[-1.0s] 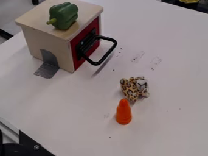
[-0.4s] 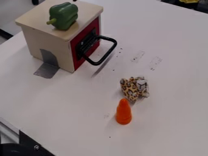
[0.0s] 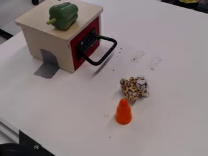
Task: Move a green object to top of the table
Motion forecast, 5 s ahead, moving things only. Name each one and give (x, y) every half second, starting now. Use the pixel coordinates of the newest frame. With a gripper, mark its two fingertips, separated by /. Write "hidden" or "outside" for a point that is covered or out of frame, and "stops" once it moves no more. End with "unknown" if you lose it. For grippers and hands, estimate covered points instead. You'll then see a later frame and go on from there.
green toy bell pepper: (63, 16) (61, 16) (57, 17) (55, 16) (57, 15) (58, 14) hidden hidden (148, 22) (148, 28) (149, 34)
black robot gripper: (39, 0)/(59, 0) (34, 12)/(55, 18) (34, 25)/(54, 32) (36, 27)/(51, 33) (39, 29)/(49, 33) (51, 27)/(55, 29) (96, 8)/(100, 10) (125, 17)/(129, 19) (136, 33)/(143, 35) (137, 30)/(149, 34) (138, 27)/(155, 33)

